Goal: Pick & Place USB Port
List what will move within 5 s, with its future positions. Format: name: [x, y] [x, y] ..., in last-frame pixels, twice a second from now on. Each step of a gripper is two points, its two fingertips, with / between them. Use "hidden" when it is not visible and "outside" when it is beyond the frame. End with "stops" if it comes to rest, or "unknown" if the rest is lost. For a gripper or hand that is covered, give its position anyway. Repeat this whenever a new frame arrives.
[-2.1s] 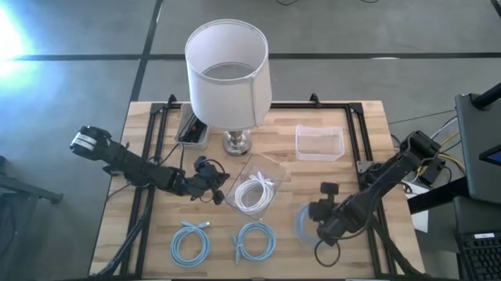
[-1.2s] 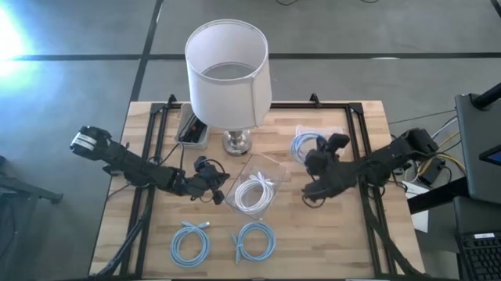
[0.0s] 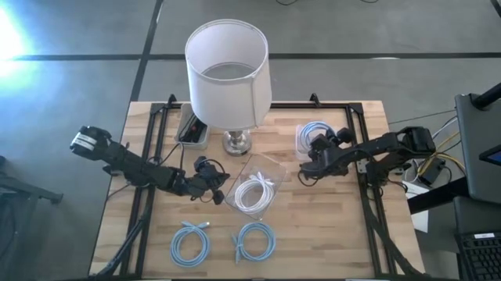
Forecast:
coiled blue cable: [255, 242] [255, 242] [255, 242] [255, 242] [254, 242] [254, 243] [252, 244] [251, 244] [250, 246] [261, 244] [283, 224]
robot's right gripper: [327, 131]/[328, 131] [326, 133]/[329, 131] [316, 139]/[320, 135] [296, 164]/[299, 158] [276, 222]/[277, 215] [270, 233]/[271, 227] [268, 230]/[269, 224] [266, 231]/[266, 226] [260, 234]/[261, 230] [268, 229]/[268, 229] [288, 203]/[288, 202]

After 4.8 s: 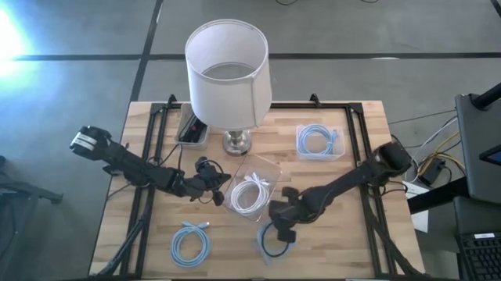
coiled blue cable: [273, 241] [295, 199] [310, 163] [318, 133] [320, 136] [323, 139] stops
robot's left gripper: [230, 175]/[231, 176] [230, 175]/[231, 176] [230, 175]/[230, 176] [230, 175]/[230, 176] [230, 175]/[230, 176] [230, 175]/[230, 176] [234, 180]/[234, 181] [222, 205]/[222, 206] [204, 216]/[204, 221] [193, 223]/[192, 229] [194, 228]/[194, 234]
robot's right gripper: [277, 219]/[277, 219] [302, 183]/[302, 183] [328, 144]/[328, 144] [342, 121]/[342, 121] [348, 130]/[348, 130] [340, 133]/[343, 132] [328, 133]/[332, 131] [292, 146]/[294, 143] [275, 163]/[278, 158] [262, 187]/[263, 181] [263, 188]/[263, 182]

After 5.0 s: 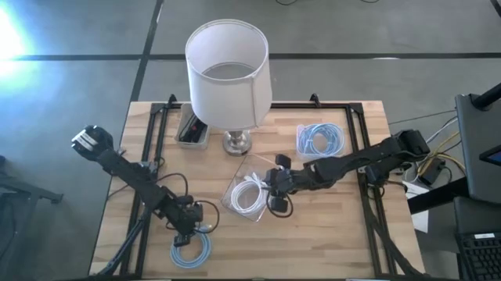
coiled blue cable: [191, 247] [192, 244] [195, 246] [199, 243] [209, 242] [226, 235] [246, 212] [259, 203] [268, 198] stops
robot's left gripper: [194, 228]/[194, 234] [198, 225]/[197, 232] [198, 225]/[197, 232] [198, 227]/[197, 231] [213, 220]/[213, 223] [226, 217]/[226, 220] [238, 190]/[239, 193] [259, 183]/[260, 186] [264, 180]/[265, 183] stops
robot's right gripper: [263, 188]/[263, 182] [263, 188]/[264, 182] [264, 188]/[265, 183] [264, 188]/[265, 183] [262, 196]/[262, 191] [272, 205]/[271, 198] [263, 199]/[263, 190] [258, 195]/[258, 186] [269, 184]/[270, 176] stops

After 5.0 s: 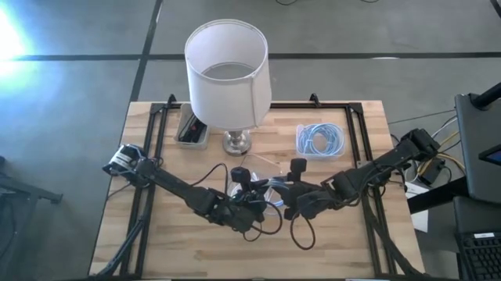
coiled blue cable: [270, 197] [271, 192] [272, 186] [289, 171] [314, 144] [317, 137] stops
robot's left gripper: [267, 180]/[268, 183] [268, 181]/[270, 186] [267, 180]/[270, 185] [254, 179]/[257, 184] [248, 177]/[251, 182] [247, 177]/[250, 182] [247, 177]/[250, 182] [247, 177]/[250, 182] [247, 177]/[250, 182] [247, 177]/[250, 182] [242, 175]/[245, 181]
robot's right gripper: [273, 184]/[274, 176] [274, 182]/[274, 178] [275, 180]/[275, 179] [298, 162]/[299, 160] [322, 138]/[324, 137] [332, 126]/[333, 124] [327, 128]/[328, 126] stops

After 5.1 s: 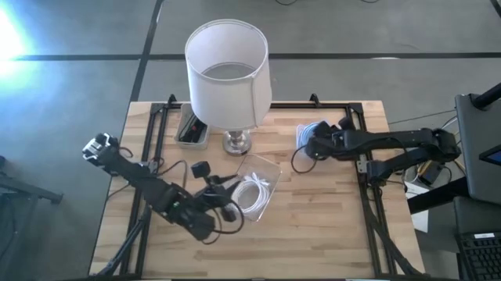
robot's left gripper: [238, 173]/[241, 179] [204, 170]/[207, 175] [199, 194]/[197, 200] [197, 184]/[195, 190] [193, 164]/[193, 169] [195, 163]/[195, 165] stops
robot's right gripper: [321, 133]/[325, 130] [313, 161]/[314, 157] [321, 198]/[319, 194] [320, 189]/[319, 185] [318, 180]/[317, 177] [321, 176]/[320, 173] [316, 175]/[316, 175] stops

